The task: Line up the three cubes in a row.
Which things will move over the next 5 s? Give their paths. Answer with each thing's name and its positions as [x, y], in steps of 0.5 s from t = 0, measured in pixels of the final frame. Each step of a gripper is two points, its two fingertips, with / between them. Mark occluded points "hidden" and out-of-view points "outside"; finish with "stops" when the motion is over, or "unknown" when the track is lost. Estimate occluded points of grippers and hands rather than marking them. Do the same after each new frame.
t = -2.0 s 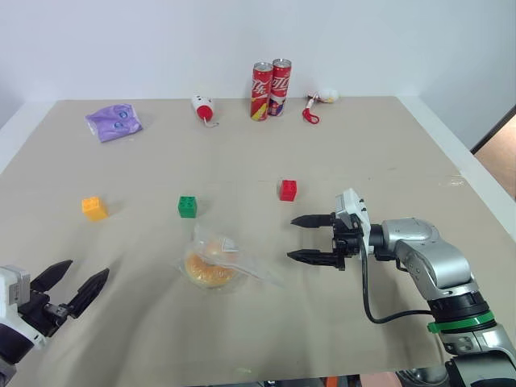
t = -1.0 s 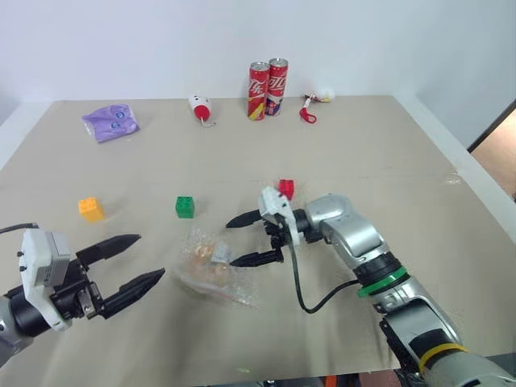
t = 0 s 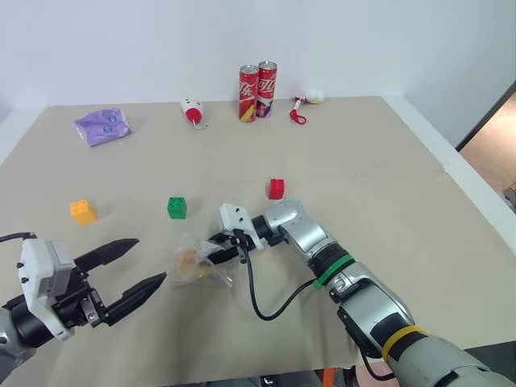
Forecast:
bread bun in clear plastic bag: [199, 262] [264, 235] [306, 207] [330, 188] [348, 174] stops
yellow cube: [84, 212] [85, 211] [81, 214] [76, 217] [76, 218] stops
left gripper: [139, 240]/[167, 273] [164, 227]/[188, 260] [176, 226]/[198, 259] [182, 226]/[202, 258] [185, 227]/[206, 259] [185, 227]/[206, 259] [185, 226]/[207, 257] [189, 225]/[211, 255] [191, 220]/[215, 249] [194, 214]/[219, 243] [193, 212]/[218, 240]
right gripper: [202, 245]/[205, 260] [268, 219]/[266, 236] [311, 170]/[306, 185] [332, 125]/[325, 137] [317, 143]/[310, 152] [301, 171]/[288, 196] [290, 184]/[270, 206] [284, 191]/[263, 210] [282, 189]/[261, 210] [276, 178]/[258, 198] [270, 179]/[257, 200]

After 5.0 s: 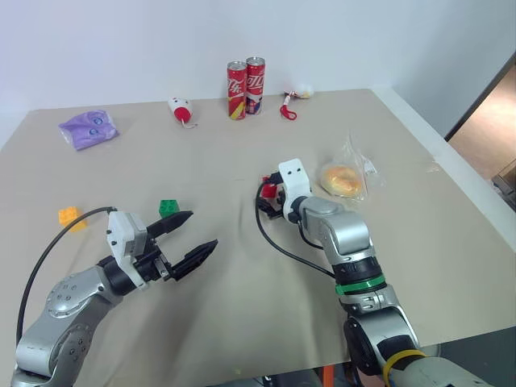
red cube: [269, 187] [269, 181] [269, 175] [266, 183] [256, 220] [271, 244] [276, 246] [275, 236] stops
left gripper: [193, 212]/[218, 240] [186, 214]/[211, 241] [179, 215]/[204, 242] [170, 223]/[193, 251] [169, 233]/[187, 263] [173, 237]/[190, 269] [181, 236]/[197, 270] [182, 234]/[198, 268] [183, 232]/[200, 265] [182, 230]/[200, 263] [176, 231]/[194, 263]
right gripper: [270, 179]/[257, 200] [272, 176]/[258, 192] [274, 172]/[259, 184] [269, 181]/[257, 193] [256, 212]/[251, 233] [268, 235]/[268, 257] [272, 238]/[273, 259] [272, 228]/[271, 249] [271, 225]/[270, 245] [263, 221]/[267, 250] [281, 219]/[289, 250]

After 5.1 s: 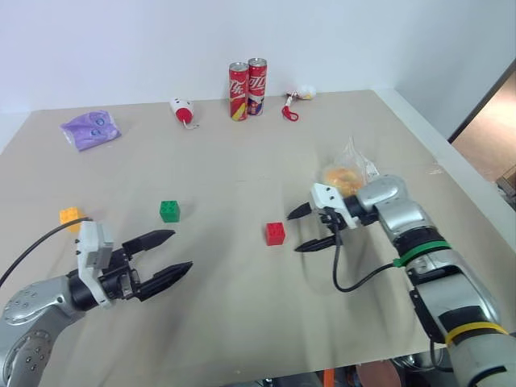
green cube: [170, 211] [165, 213] [168, 211] [168, 211] [168, 212] [168, 213] [188, 218] [208, 224] [221, 232] [227, 237] [230, 234]
left gripper: [175, 231]/[193, 263] [135, 236]/[162, 251] [140, 232]/[171, 239] [150, 216]/[183, 218] [156, 211]/[188, 213] [159, 213]/[177, 214] [183, 217]/[198, 224] [207, 220]/[218, 233] [222, 227]/[232, 243] [227, 232]/[236, 249] [231, 227]/[240, 245]
right gripper: [286, 219]/[294, 250] [314, 135]/[308, 169] [283, 133]/[280, 170] [273, 146]/[272, 185] [273, 151]/[273, 190] [272, 152]/[270, 190] [276, 169]/[277, 210] [280, 187]/[283, 229] [281, 197]/[286, 239] [278, 195]/[282, 238] [277, 191]/[280, 235]

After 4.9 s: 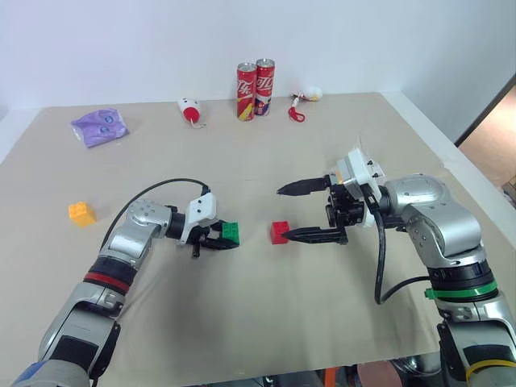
bread bun in clear plastic bag: [354, 177] [355, 177] [356, 176] [352, 176] [335, 172] [343, 174] stops
red cube: [280, 233] [281, 233] [282, 233] [278, 231] [264, 231] [272, 234] stops
green cube: [230, 234] [232, 234] [234, 234] [232, 233] [218, 235] [224, 238] stops
yellow cube: [81, 214] [82, 214] [83, 213] [81, 214] [59, 226] [66, 222] [69, 220] [67, 221] [67, 221] [66, 221] [102, 222]
left gripper: [231, 227]/[239, 245] [232, 227]/[241, 245] [235, 226]/[244, 247] [233, 223]/[241, 261] [178, 220]/[186, 251] [147, 222]/[171, 244] [95, 230]/[134, 231] [52, 231]/[88, 227] [52, 223]/[90, 217] [57, 222]/[82, 217] [96, 222]/[113, 223]
right gripper: [277, 192]/[281, 235] [277, 189]/[280, 231] [274, 192]/[277, 234] [274, 190]/[278, 232] [273, 186]/[277, 229] [241, 166]/[238, 206] [222, 160]/[217, 199] [220, 161]/[216, 200] [221, 159]/[217, 197] [223, 156]/[218, 195] [234, 162]/[232, 203]

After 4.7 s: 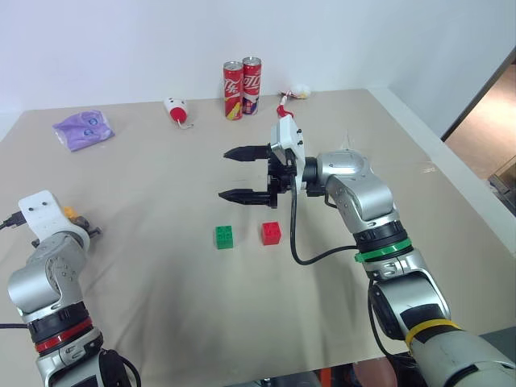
yellow cube: [65, 219] [126, 223] [187, 227] [189, 247] [178, 245] [170, 246] [174, 244] [178, 242] [175, 244] [167, 246] [167, 246]
left gripper: [58, 221]/[77, 217] [122, 223]/[136, 227] [185, 226]/[195, 238] [186, 241]/[193, 259] [175, 240]/[181, 258] [169, 240]/[175, 258] [174, 235]/[179, 258] [179, 231]/[183, 258] [175, 228]/[177, 261] [140, 224]/[150, 253] [105, 213]/[127, 236]
right gripper: [223, 156]/[218, 194] [241, 167]/[241, 208] [259, 178]/[264, 223] [271, 182]/[273, 226] [278, 180]/[279, 224] [274, 181]/[276, 225] [276, 188]/[280, 231] [278, 195]/[283, 237] [278, 196]/[284, 238] [277, 191]/[283, 232] [279, 186]/[283, 226]

